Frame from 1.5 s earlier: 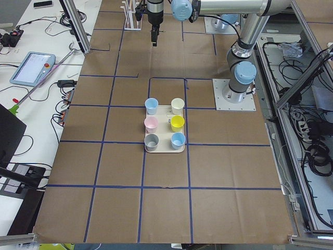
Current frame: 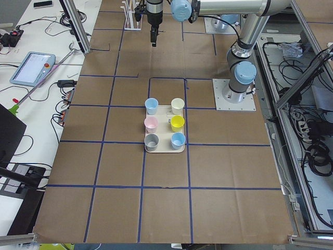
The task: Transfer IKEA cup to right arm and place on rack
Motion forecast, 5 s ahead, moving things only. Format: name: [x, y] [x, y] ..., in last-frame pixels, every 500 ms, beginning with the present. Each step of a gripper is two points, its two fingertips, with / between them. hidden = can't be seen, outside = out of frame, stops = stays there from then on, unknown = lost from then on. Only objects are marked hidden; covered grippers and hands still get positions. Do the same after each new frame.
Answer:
light blue cup: [151, 106] [151, 106] [151, 106] [151, 106] [151, 106] [151, 106] [151, 106] [151, 107] [151, 106] [149, 91] [147, 77]
robot's left gripper: [154, 47]/[156, 36] [152, 59]/[152, 48] [149, 74]/[150, 62] [146, 85]/[148, 73] [151, 98]/[154, 86] [157, 103]/[159, 91] [154, 106]/[156, 94] [152, 106]/[154, 96] [152, 103]/[152, 102] [151, 95]/[151, 95] [151, 74]/[151, 74]
robot's right gripper: outside outside outside outside outside outside outside [148, 0]/outside [144, 3]/outside [143, 6]/[147, 4] outside/[144, 0]

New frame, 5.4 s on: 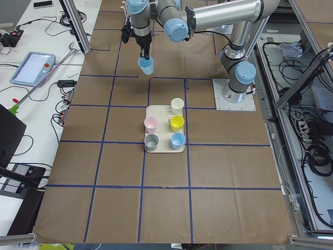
light blue cup: [146, 65] [137, 44] [134, 29] [138, 19] [142, 19] [146, 20] stops
robot's left gripper: [148, 60]/[148, 59] [138, 39]/[138, 38] [134, 21]/[134, 21] [144, 16]/[144, 15] [152, 18]/[152, 18] stops
robot's right gripper: outside/[148, 3] [153, 8]/[158, 16] [153, 4]/[160, 15] outside/[156, 5] outside/[157, 5] outside/[159, 11] [149, 4]/[157, 16] [146, 9]/[155, 20] [143, 13]/[152, 24] [142, 15]/[151, 25] [143, 17]/[150, 24]

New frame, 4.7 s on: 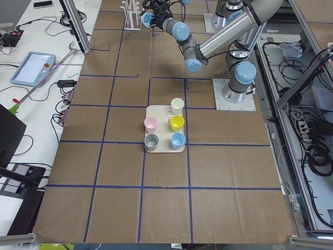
light blue cup: [147, 20] [147, 20] [148, 19] [143, 15] [136, 9] [128, 3] [126, 2] [124, 1] [122, 1] [122, 2] [124, 8]
robot's left gripper: [153, 17]/[153, 17] [153, 17]/[153, 16] [150, 18]/[156, 14] [145, 22]/[157, 14] [136, 36]/[146, 26] [130, 51]/[135, 39] [145, 51]/[146, 41] [159, 43]/[158, 32] [165, 52]/[164, 41] [183, 77]/[181, 65] [184, 89]/[183, 77]
robot's right gripper: [142, 16]/[151, 25] [143, 17]/[150, 24] [143, 16]/[150, 24] [140, 15]/[147, 23] [130, 5]/[136, 13] outside/[128, 1] outside outside outside [119, 1]/outside [121, 4]/outside

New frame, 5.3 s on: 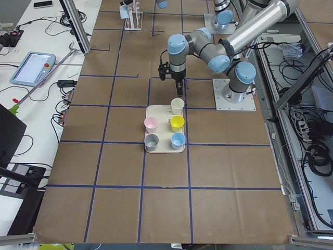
cream cup: [177, 106] [177, 106] [177, 106] [177, 106] [173, 104] [165, 95] [151, 71] [136, 47] [132, 33] [128, 18] [132, 14]
robot's left gripper: [180, 96]/[179, 83] [178, 104]/[177, 92] [179, 106]/[178, 94] [179, 105]/[178, 98] [177, 102]/[177, 102] [167, 91]/[167, 91] [148, 63]/[148, 63] [138, 43]/[138, 43] [130, 22]/[130, 22] [130, 10]/[130, 10] [138, 12]/[138, 12]
robot's right gripper: [121, 4]/outside [121, 3]/outside outside outside outside outside outside outside outside/[151, 2] outside/[153, 8] outside/[150, 11]

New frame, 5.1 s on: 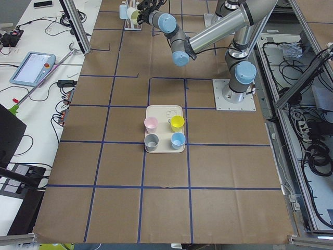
cream cup: [133, 15] [136, 13] [139, 11] [139, 11] [139, 11] [140, 11] [140, 11] [140, 10] [134, 6] hidden hidden
robot's left gripper: [140, 13]/[141, 13] [146, 11]/[146, 11] [147, 10]/[147, 10] [147, 10]/[147, 10] [147, 10]/[147, 10] [147, 10]/[147, 10] [146, 10]/[147, 9] [142, 13]/[151, 5] [136, 20]/[146, 9] [128, 31]/[135, 18] [134, 51]/[137, 39]
robot's right gripper: [140, 0]/[149, 12] [136, 3]/[146, 14] [135, 4]/[144, 15] [134, 6]/[143, 16] [134, 7]/[143, 17] [134, 9]/[141, 17] [135, 9]/[141, 17] [135, 9]/[141, 17] [131, 6]/[137, 15] outside/[126, 1] outside

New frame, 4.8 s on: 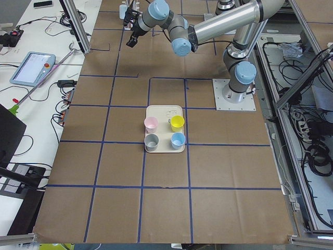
robot's left gripper: [128, 45]/[132, 32] [147, 51]/[147, 39] [156, 48]/[156, 37] [156, 46]/[156, 36] stops

